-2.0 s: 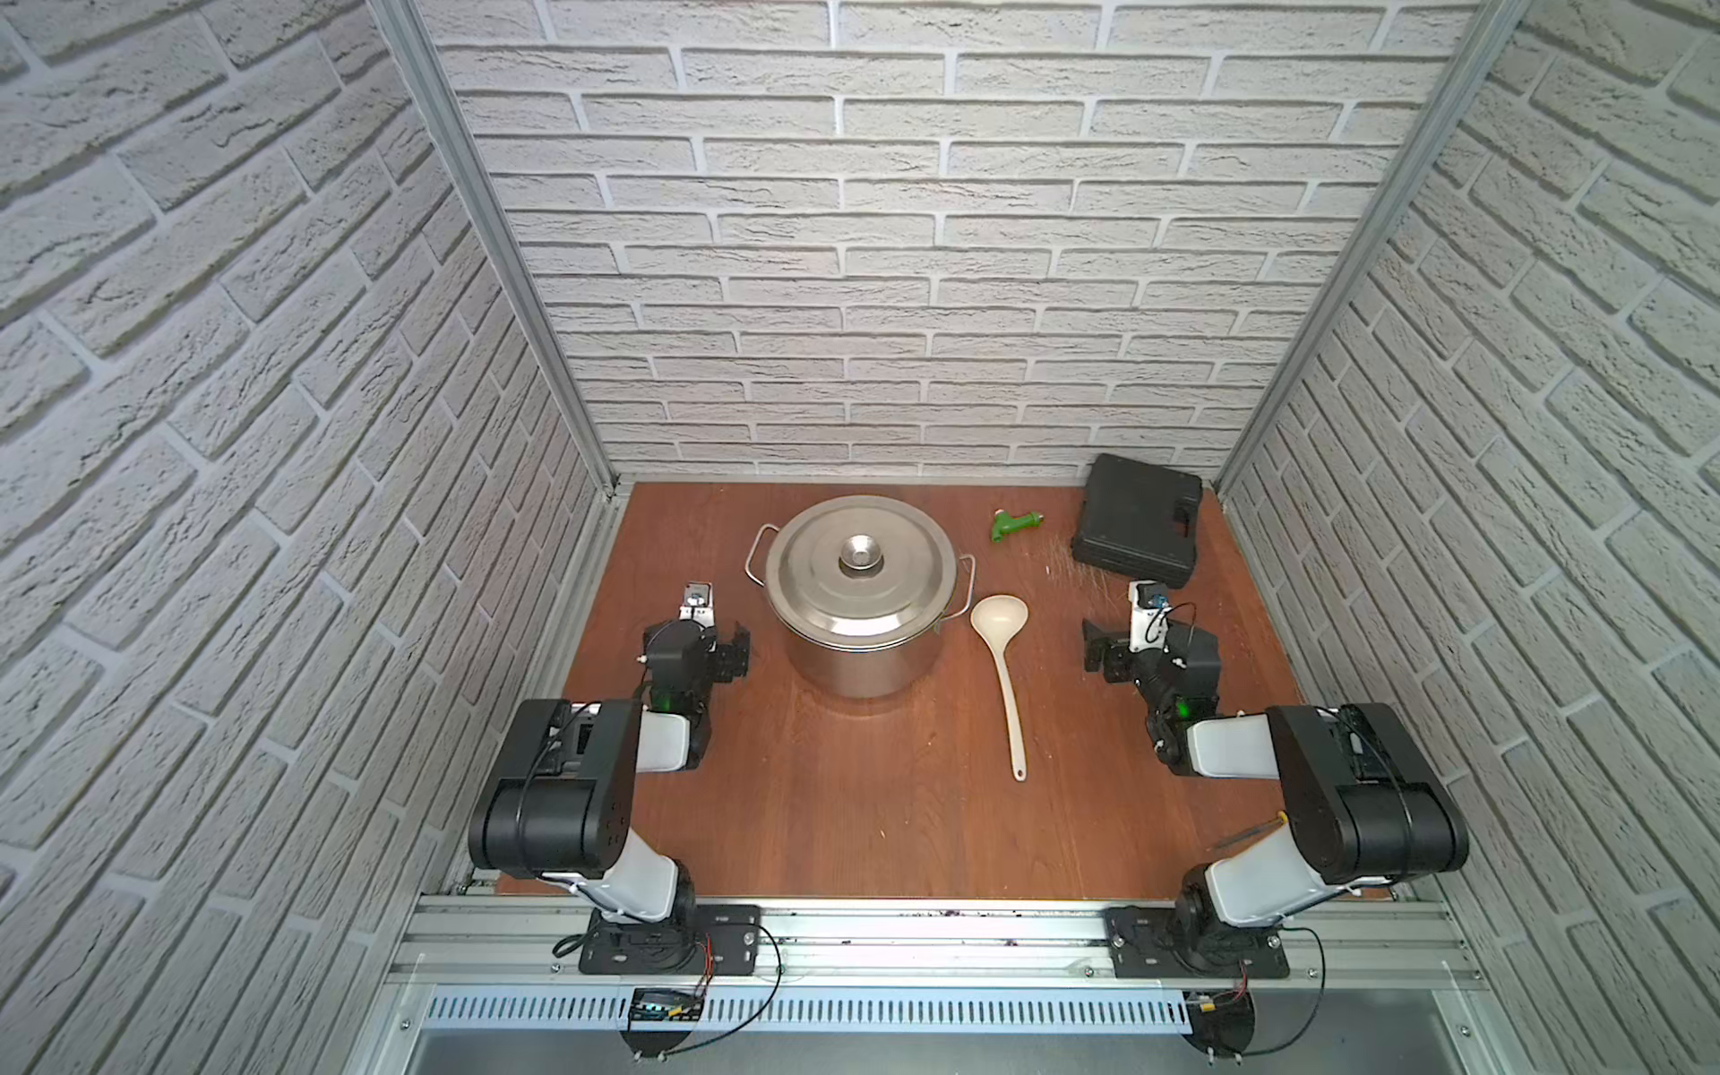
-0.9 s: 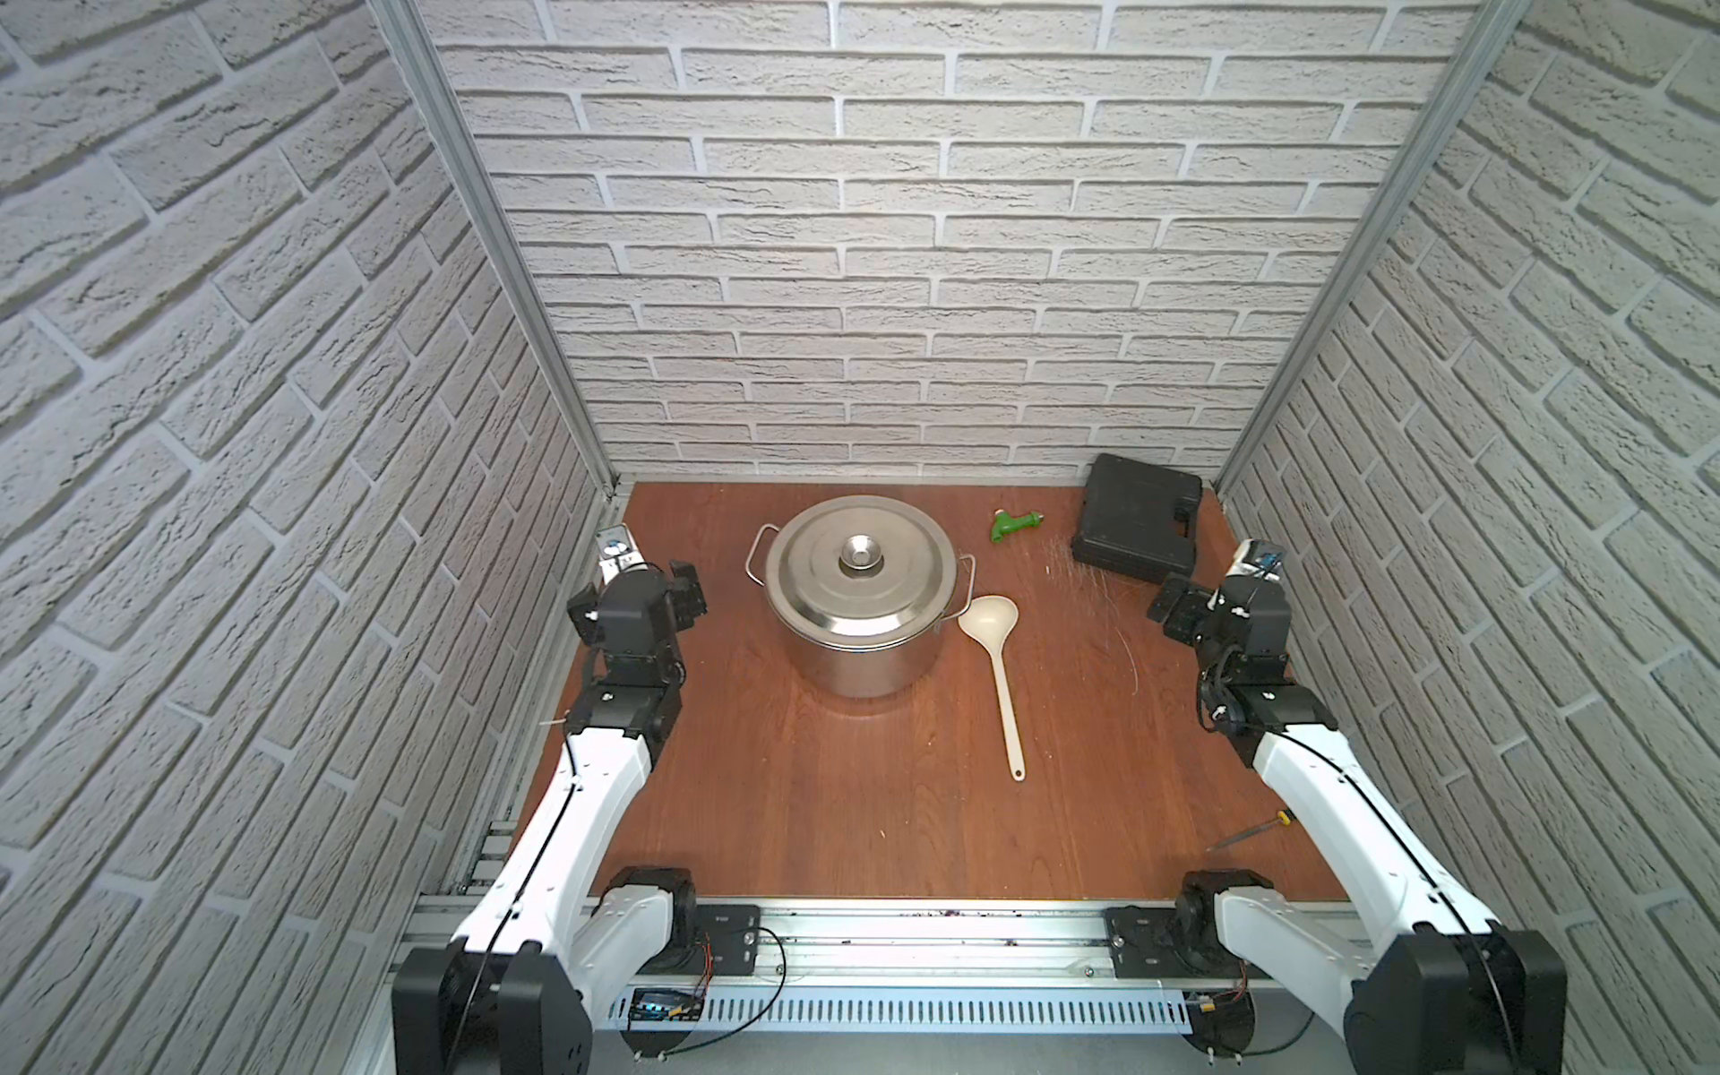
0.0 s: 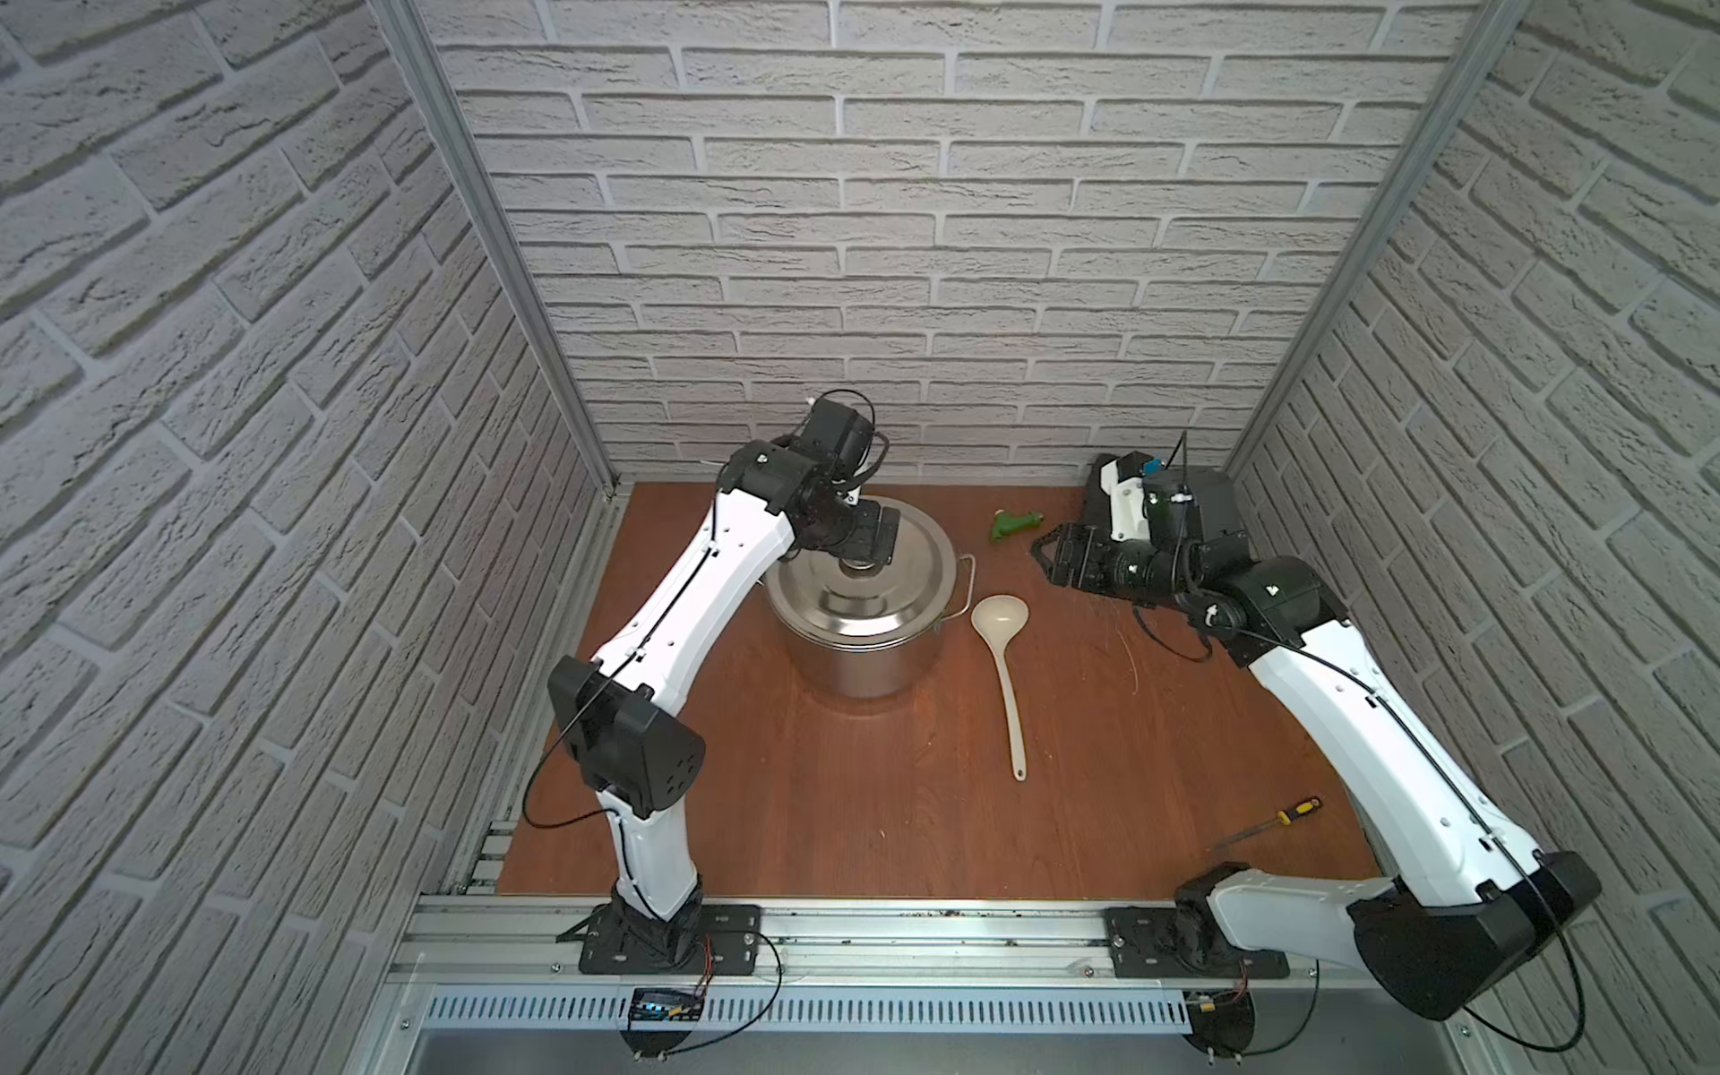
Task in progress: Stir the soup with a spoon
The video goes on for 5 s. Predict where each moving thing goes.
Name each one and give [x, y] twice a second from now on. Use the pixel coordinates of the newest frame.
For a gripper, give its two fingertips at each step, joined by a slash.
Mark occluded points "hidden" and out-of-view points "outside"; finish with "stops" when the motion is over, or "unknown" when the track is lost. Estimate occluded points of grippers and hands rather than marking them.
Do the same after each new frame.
steel pot lid: [860, 567] [860, 567] [860, 567] [860, 567] [860, 567] [862, 563] [786, 532] [638, 577] [650, 607] [674, 613] [686, 617]
robot's left gripper: [820, 537]/[889, 546] [835, 541]/[894, 558] [837, 542]/[890, 557] [838, 547]/[887, 560] [848, 549]/[885, 558] [842, 541]/[881, 550] [787, 504]/[829, 510] [594, 567]/[640, 552] [607, 601]/[647, 585] [641, 604]/[678, 591] [663, 606]/[698, 594]
robot's right gripper: [1037, 546]/[1088, 557] [1025, 562]/[1081, 566] [1027, 559]/[1083, 562] [1024, 561]/[1079, 563] [1025, 559]/[1080, 562] [1026, 560]/[1082, 563] [1029, 564]/[1084, 567] [1020, 567]/[1074, 568] [1022, 572]/[1076, 572] [1025, 598]/[1088, 597] [1018, 645]/[1076, 644]

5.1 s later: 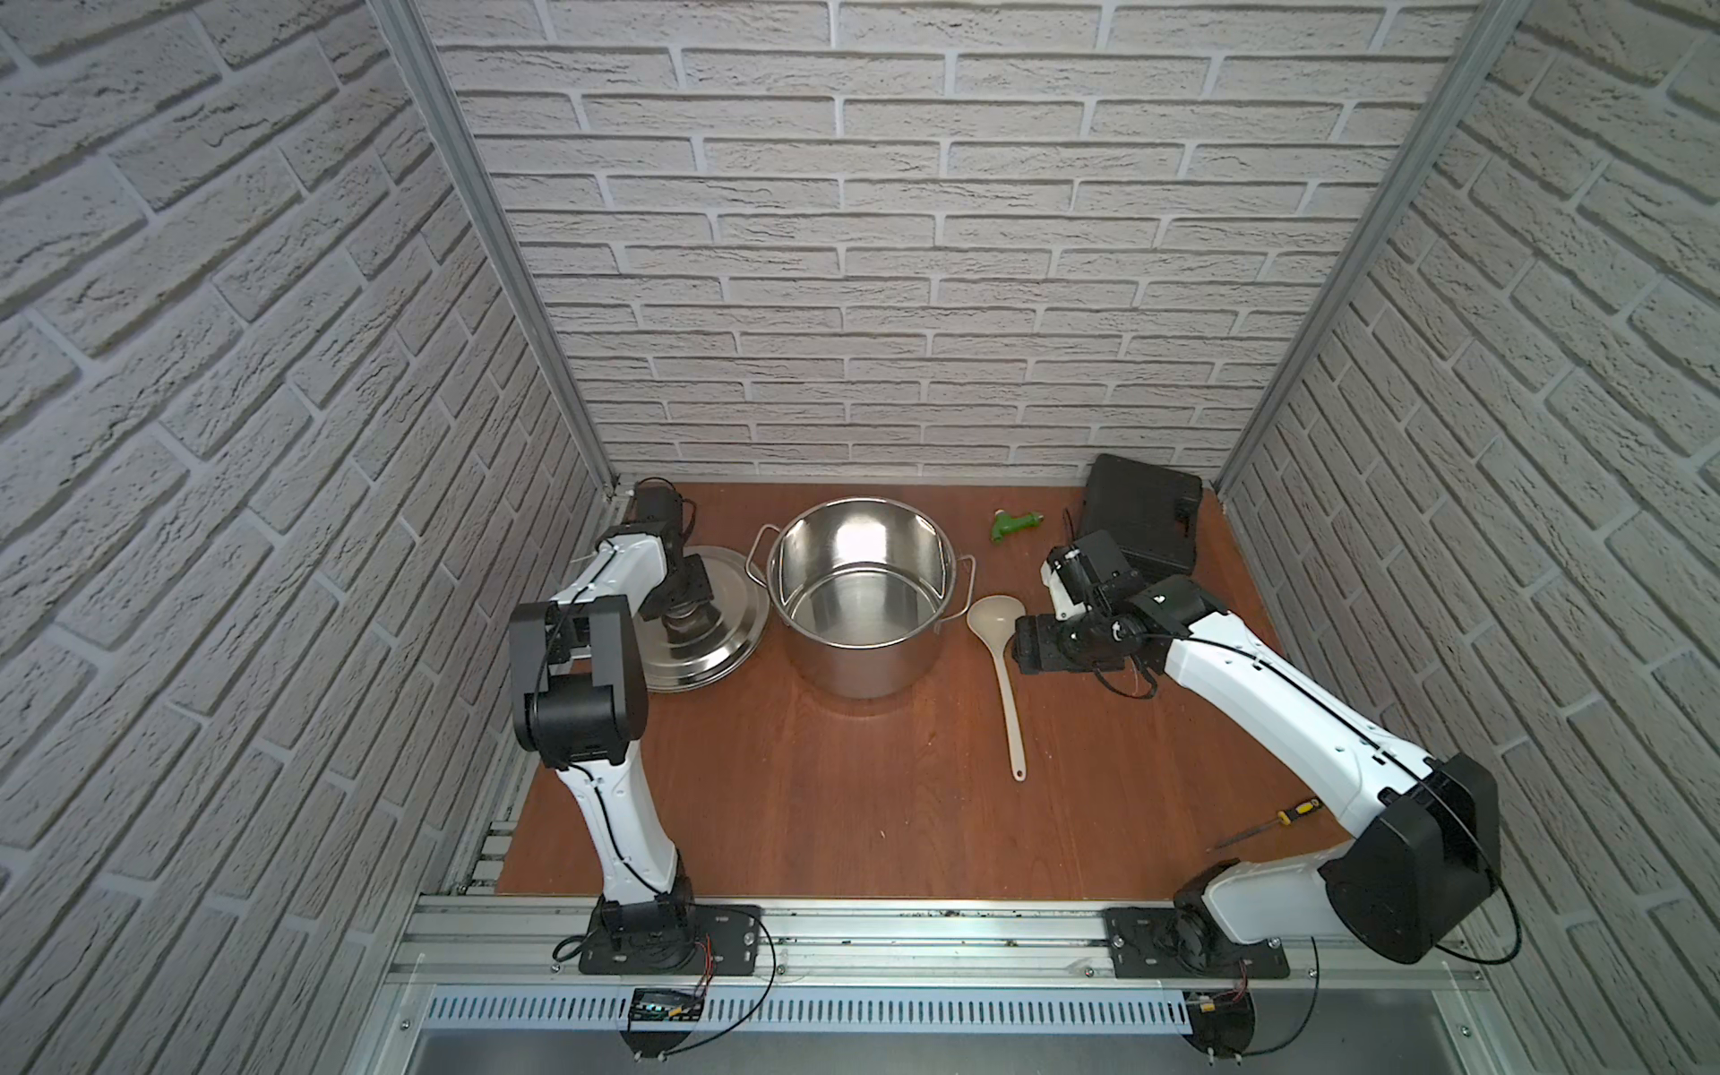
cream ladle spoon: [1005, 666] [1005, 666] [1005, 666] [1005, 666] [1005, 666] [1016, 662] [1039, 637] [1055, 524] [1025, 484] [1014, 483] [1009, 482]
robot's left gripper: [664, 608]/[699, 596] [663, 619]/[710, 602] [635, 596]/[696, 570] [623, 597]/[692, 559] [673, 616]/[748, 588] [688, 610]/[764, 585] [789, 584]/[859, 579] [885, 564]/[936, 570] [946, 580]/[990, 596] [961, 584]/[992, 597] [966, 585]/[985, 590]
robot's right gripper: [1016, 653]/[1072, 651] [1012, 678]/[1067, 677] [1009, 695]/[1051, 694] [1002, 712]/[1027, 712] [1002, 720]/[1019, 720] [1008, 725]/[1020, 726] [1035, 701]/[1048, 703] [1026, 568]/[1036, 574] [979, 543]/[987, 553] stops

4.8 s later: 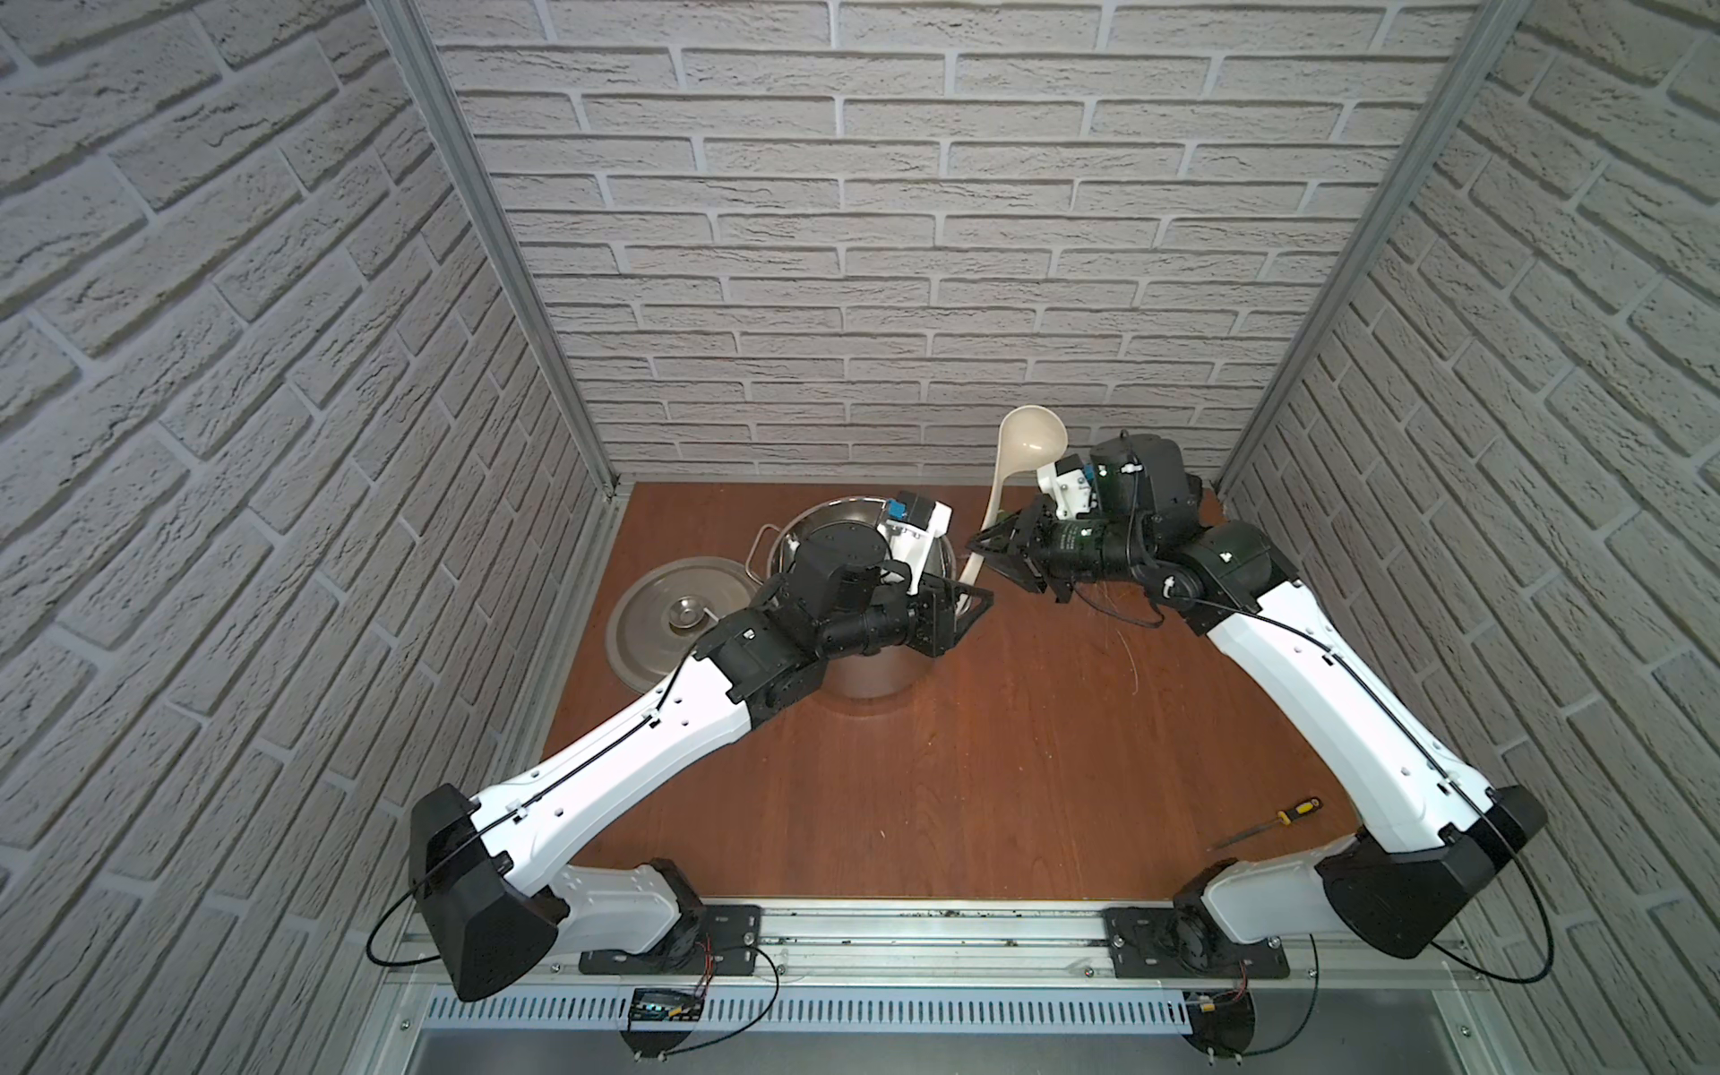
cream ladle spoon: [1010, 481] [1009, 483] [996, 481] [894, 483] [871, 530] [890, 559] hidden hidden [888, 554] hidden [887, 575]
robot's left gripper: [969, 590]/[990, 597] [969, 586]/[986, 589] [974, 589]/[978, 590] [879, 557]/[884, 557] [787, 622]/[792, 626] [809, 600]/[813, 604] [847, 609]/[850, 613] [790, 644]/[794, 649] [799, 602]/[804, 606] [856, 617]/[859, 622] [800, 653]/[803, 658]
robot's right gripper: [969, 544]/[976, 554] [966, 552]/[973, 562] [967, 548]/[975, 557] [966, 527]/[1001, 560] [1022, 502]/[1080, 508] [1025, 555]/[1082, 559] [1058, 571]/[1119, 573] [1043, 570]/[1098, 575] stops

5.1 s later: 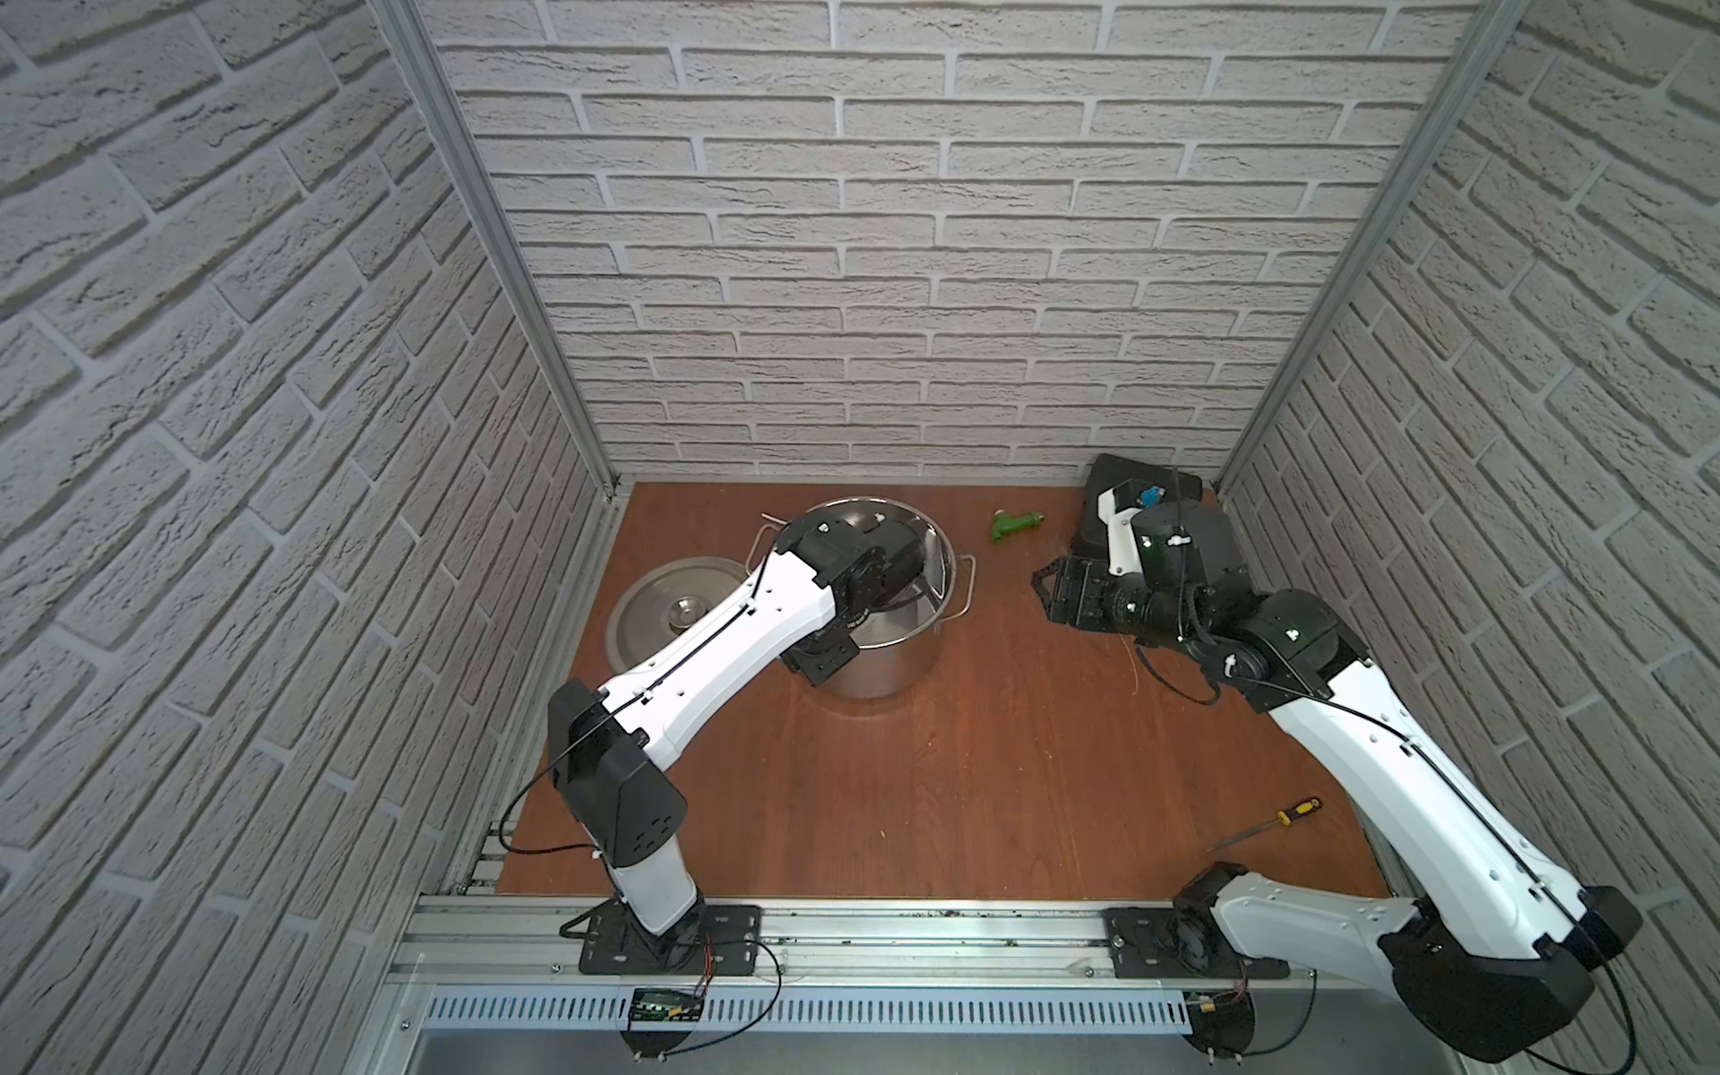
robot's left gripper: [784, 652]/[788, 657] [799, 601]/[803, 605] [854, 621]/[857, 625] [801, 648]/[805, 653] [788, 611]/[792, 615] [845, 622]/[848, 627] [795, 654]/[799, 659] [783, 616]/[787, 621] [850, 634]/[853, 639] [795, 650]/[798, 655] [797, 610]/[802, 615]
robot's right gripper: [1035, 578]/[1089, 585] [1023, 590]/[1082, 590] [1020, 602]/[1078, 599] [1013, 603]/[1068, 603] [997, 610]/[1059, 606] [984, 621]/[1045, 610] [991, 619]/[1053, 607] [980, 620]/[1038, 611] [981, 608]/[1040, 600] stops

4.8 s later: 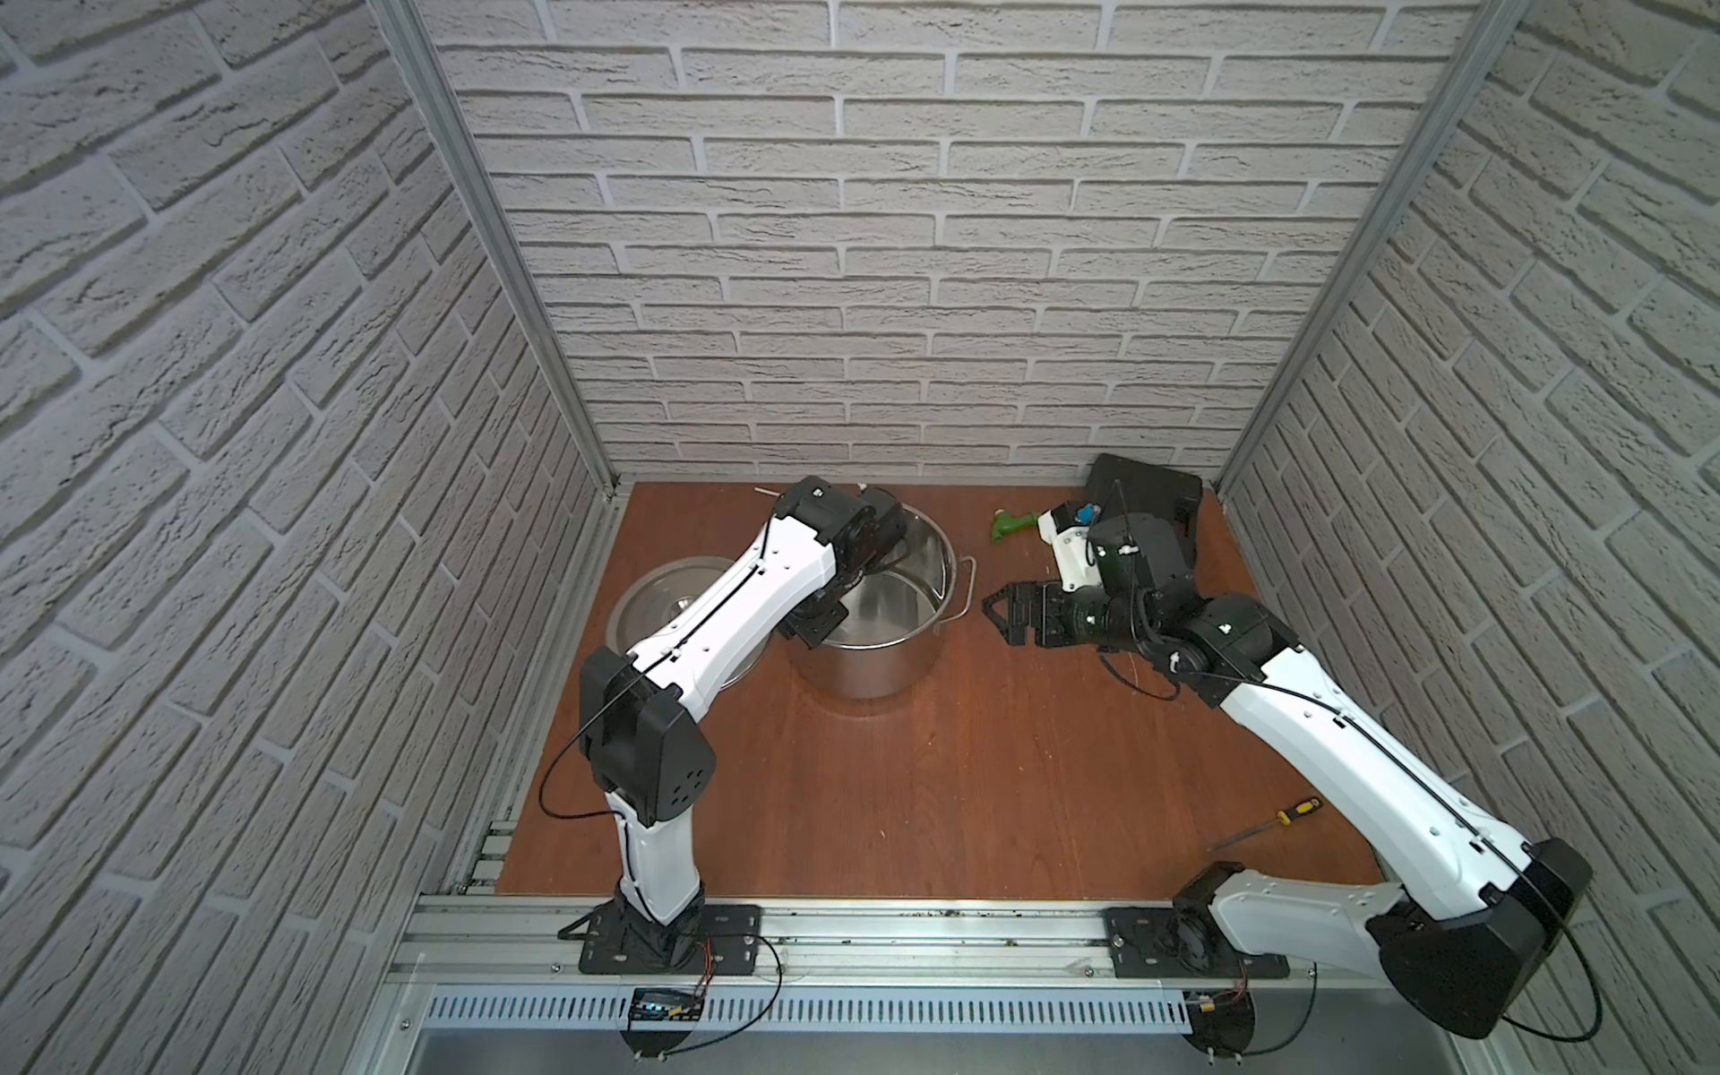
robot's left gripper: [774, 623]/[778, 628] [839, 621]/[842, 625] [806, 640]/[810, 645] [817, 610]/[821, 614] [838, 640]/[841, 644] [794, 626]/[799, 630] [840, 606]/[844, 611] [819, 642]/[823, 647] [797, 604]/[801, 608] [854, 618]/[858, 622] [809, 640]/[813, 644]

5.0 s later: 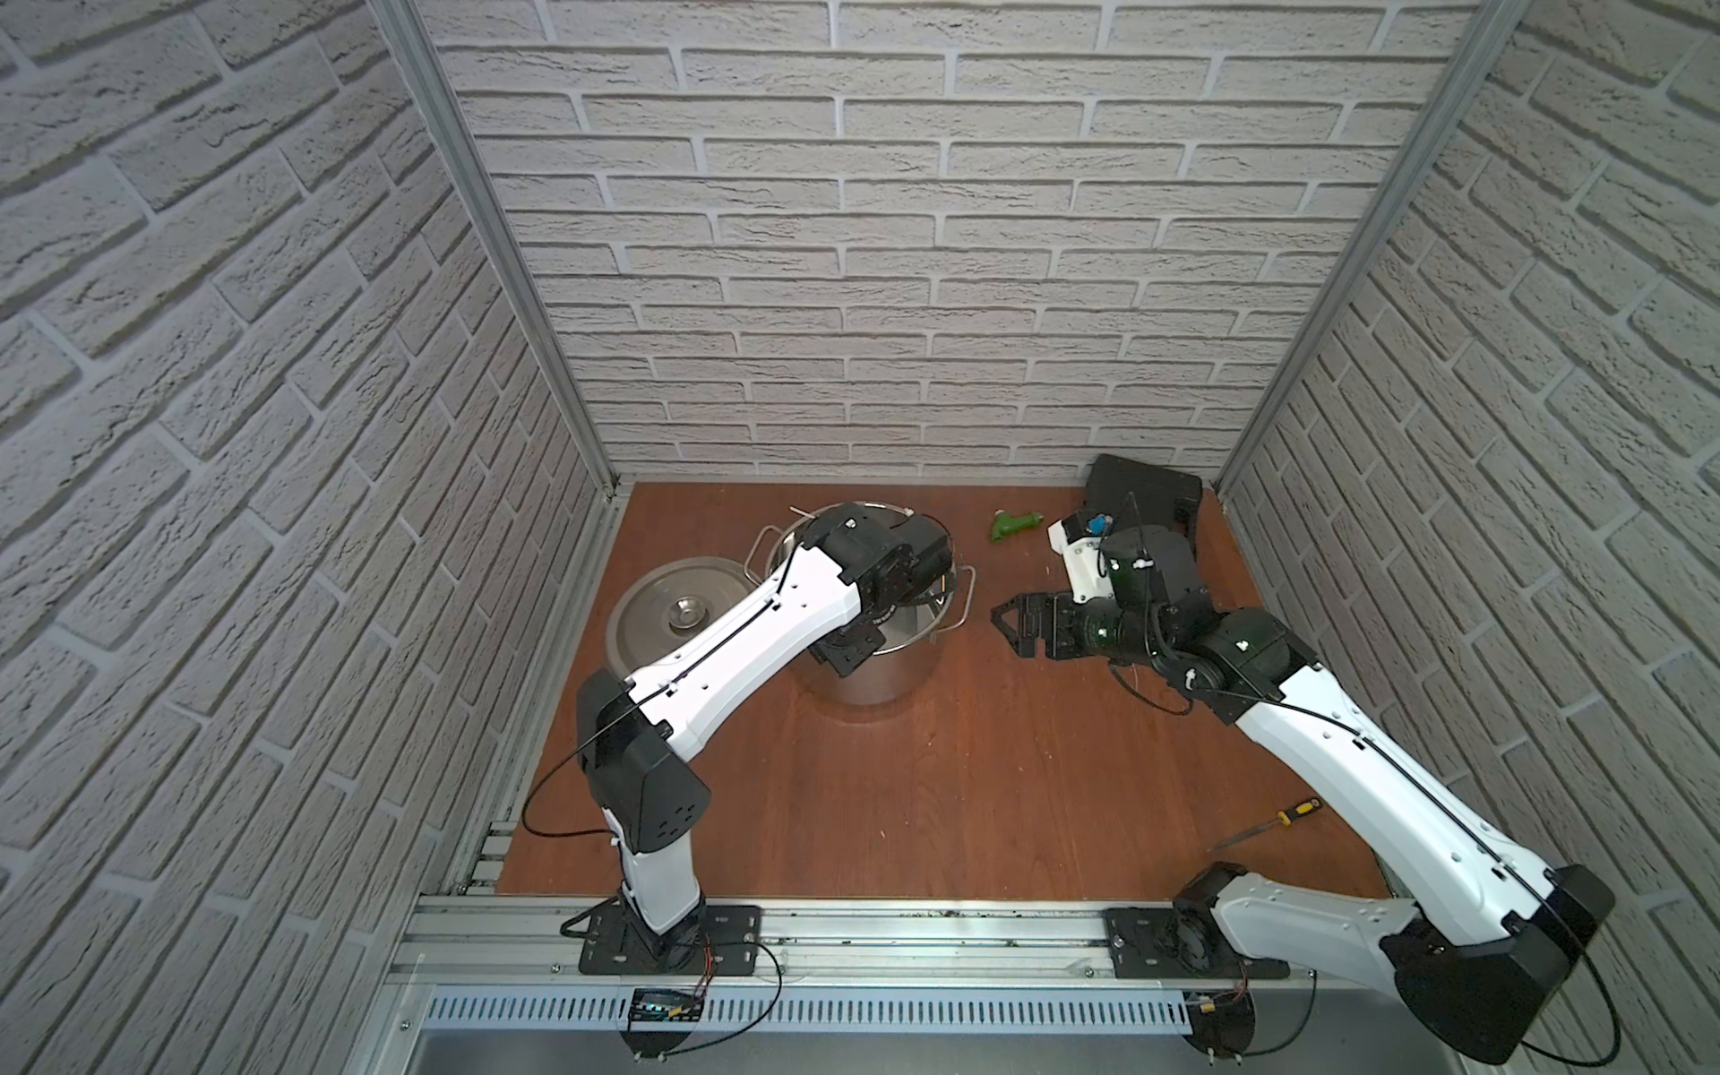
robot's left gripper: [809, 640]/[813, 644] [800, 607]/[804, 611] [856, 632]/[860, 637] [801, 657]/[806, 662] [787, 631]/[791, 636] [844, 637]/[848, 641] [801, 645]/[805, 650] [818, 616]/[823, 620] [839, 655]/[843, 659] [780, 652]/[784, 656] [807, 617]/[811, 621]

